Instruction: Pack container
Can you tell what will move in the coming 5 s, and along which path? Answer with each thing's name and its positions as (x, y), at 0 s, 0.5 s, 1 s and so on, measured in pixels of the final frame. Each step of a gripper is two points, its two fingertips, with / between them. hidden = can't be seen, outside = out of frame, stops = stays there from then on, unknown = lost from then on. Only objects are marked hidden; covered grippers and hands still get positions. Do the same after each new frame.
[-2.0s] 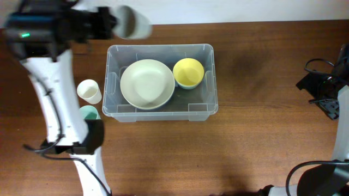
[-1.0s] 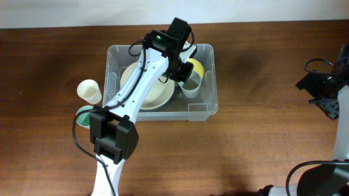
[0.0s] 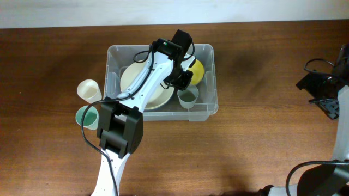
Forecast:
cream cup: (89, 91) (89, 91) (89, 91) (89, 91) (89, 91) (89, 91) (89, 91) (84, 82) (72, 57) (59, 33) (144, 49)
robot's left gripper: (178, 84)/(184, 86) (174, 60)/(191, 66) (117, 38)/(149, 40) (45, 51)/(77, 40) (56, 92)/(84, 81) (60, 101)/(85, 88) (61, 99)/(83, 87) (68, 98)/(80, 92) (74, 95)/(74, 95) (40, 41)/(40, 41) (143, 48)/(143, 48)

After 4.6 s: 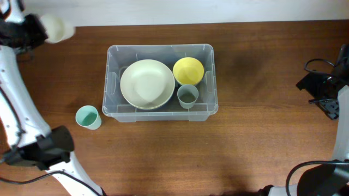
cream cup: (57, 28) (165, 54) (185, 81) (185, 84) (187, 91) (188, 95) stops
robot's left gripper: (52, 32)/(52, 32) (157, 55)/(157, 55) (176, 77)/(176, 77) (177, 81)/(177, 81) (173, 79)/(182, 82) (145, 58)/(171, 65) (61, 62)/(94, 52) (48, 112)/(77, 93) (59, 133)/(83, 113) (69, 137)/(91, 118) (81, 126)/(81, 126)

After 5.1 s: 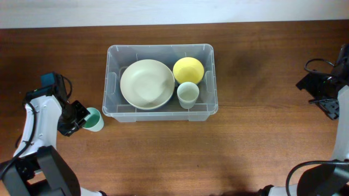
mint green cup: (92, 119) (41, 71) (158, 47) (172, 67) (183, 84) (185, 87) (187, 91) stops
robot's left gripper: (80, 125)/(80, 125) (31, 74)/(31, 74) (146, 51)/(146, 51) (175, 76)/(175, 76) (172, 81)/(172, 81) (160, 80)/(185, 84) (103, 66)/(132, 62) (51, 99)/(87, 87) (81, 136)/(109, 123) (79, 126)/(112, 122) (99, 106)/(130, 115)

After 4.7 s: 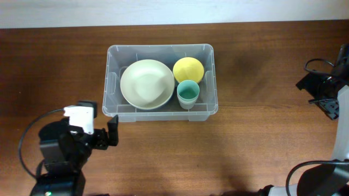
robot's left gripper: (86, 113)/(118, 116) (104, 110)/(135, 120) (101, 118)/(132, 126) (99, 122)/(129, 128) stops
robot's right gripper: (303, 89)/(325, 110) (303, 89)/(325, 110) (303, 89)/(325, 110) (303, 89)/(325, 110) (303, 89)/(325, 110) (303, 89)/(325, 110) (303, 89)/(325, 110) (296, 77)/(321, 95) (272, 109)/(298, 119) (267, 112)/(296, 117) (258, 113)/(287, 115)

